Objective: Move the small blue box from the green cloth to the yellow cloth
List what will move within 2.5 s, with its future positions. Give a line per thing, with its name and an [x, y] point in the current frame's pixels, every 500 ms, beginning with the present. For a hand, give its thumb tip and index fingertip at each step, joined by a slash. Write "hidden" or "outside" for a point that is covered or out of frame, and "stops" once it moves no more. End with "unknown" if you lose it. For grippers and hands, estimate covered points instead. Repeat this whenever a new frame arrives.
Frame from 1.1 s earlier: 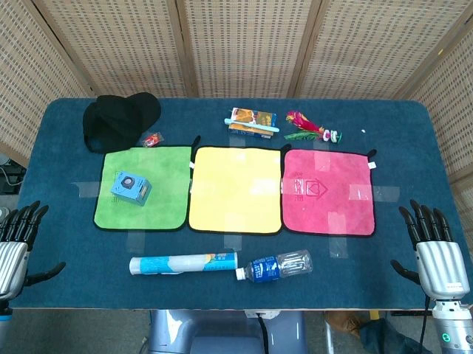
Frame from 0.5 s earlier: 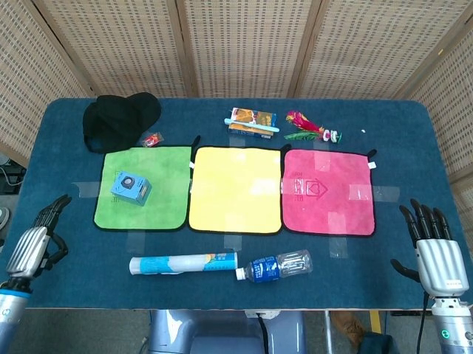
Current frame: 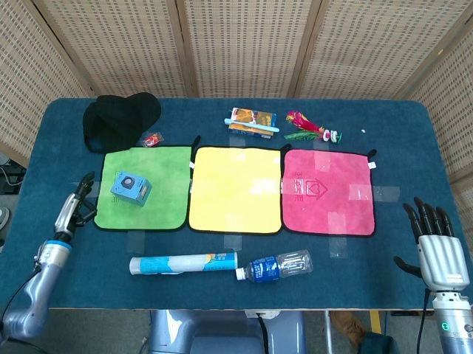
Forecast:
small blue box: [131, 188] [138, 187] [167, 182] [197, 181] [225, 184] [242, 187]
left robot hand: [84, 201]/[93, 175] [117, 192]/[126, 167] [147, 186]/[155, 161] [178, 185]/[188, 160] [207, 185]/[219, 161] [224, 184]/[236, 161]
right robot hand: [395, 257]/[404, 204] [398, 256]/[409, 202] [402, 255]/[414, 201] [406, 253]/[420, 199] [409, 253]/[423, 199] [411, 252]/[426, 198]

